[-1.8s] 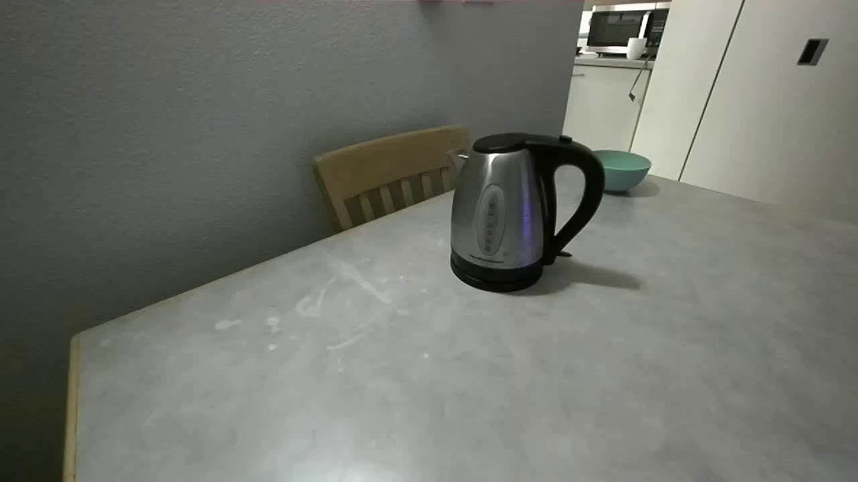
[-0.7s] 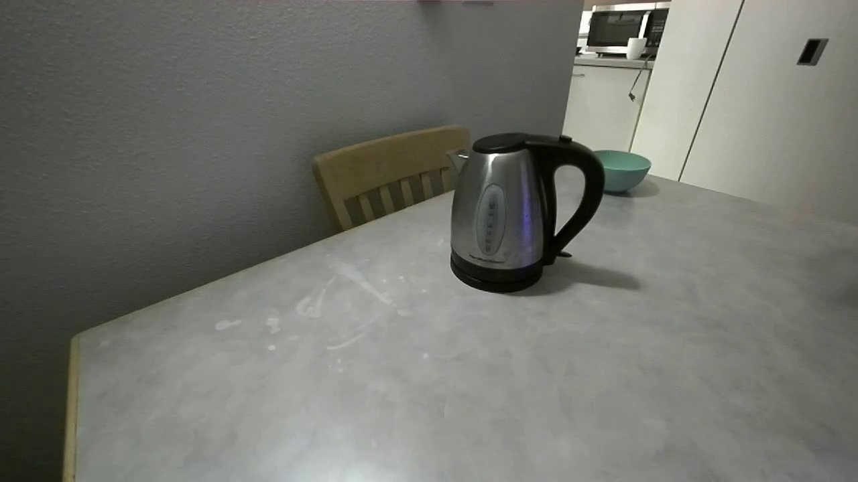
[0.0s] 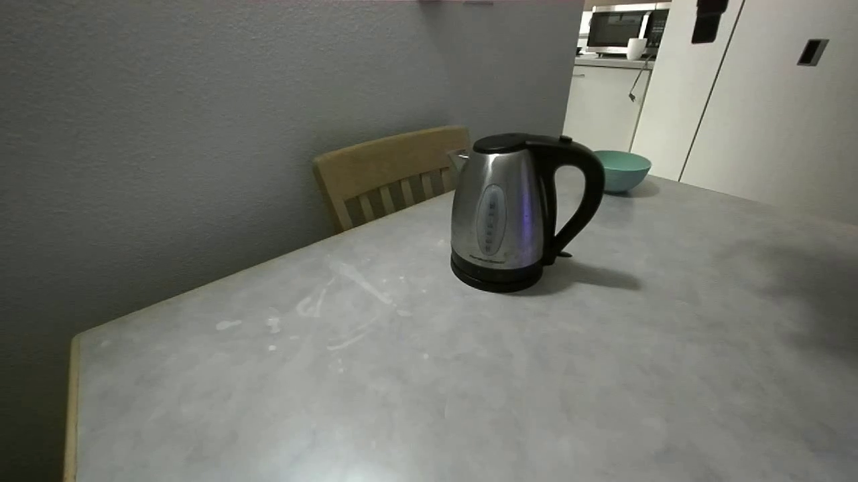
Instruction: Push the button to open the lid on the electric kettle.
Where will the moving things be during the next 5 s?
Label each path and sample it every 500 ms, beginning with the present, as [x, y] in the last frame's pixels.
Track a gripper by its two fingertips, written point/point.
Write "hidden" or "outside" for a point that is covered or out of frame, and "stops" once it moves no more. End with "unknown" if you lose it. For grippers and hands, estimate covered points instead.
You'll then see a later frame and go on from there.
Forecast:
gripper: [702, 42]/[711, 17] [647, 81]/[661, 70] [592, 129]/[596, 128] [578, 115]/[578, 115] [576, 126]/[576, 126] [566, 134]/[567, 134] [563, 133]/[564, 133] [583, 143]/[583, 143] [591, 146]/[591, 146] [576, 136]/[576, 136] [560, 116]/[560, 116]

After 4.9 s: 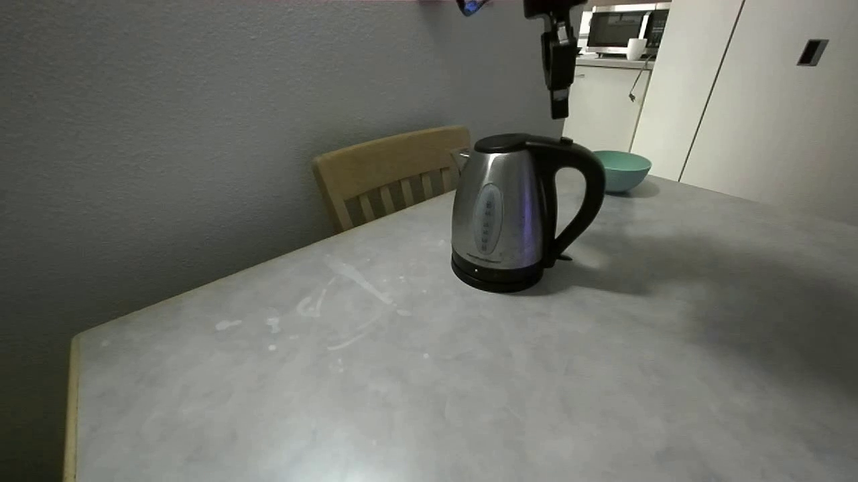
black kettle lid: [503, 142] [503, 142] [503, 142] [503, 142] [503, 142] [503, 142] [506, 138] [516, 123] [522, 114] stops
gripper: [559, 118]/[559, 118] [580, 108]/[580, 108] [584, 103]/[584, 103] [588, 138]/[588, 138] [588, 148]/[588, 148] [579, 138]/[579, 138] [572, 130]/[572, 130] [579, 145]/[579, 145] [575, 140]/[575, 140] [565, 101]/[565, 102] [565, 81]/[566, 82]

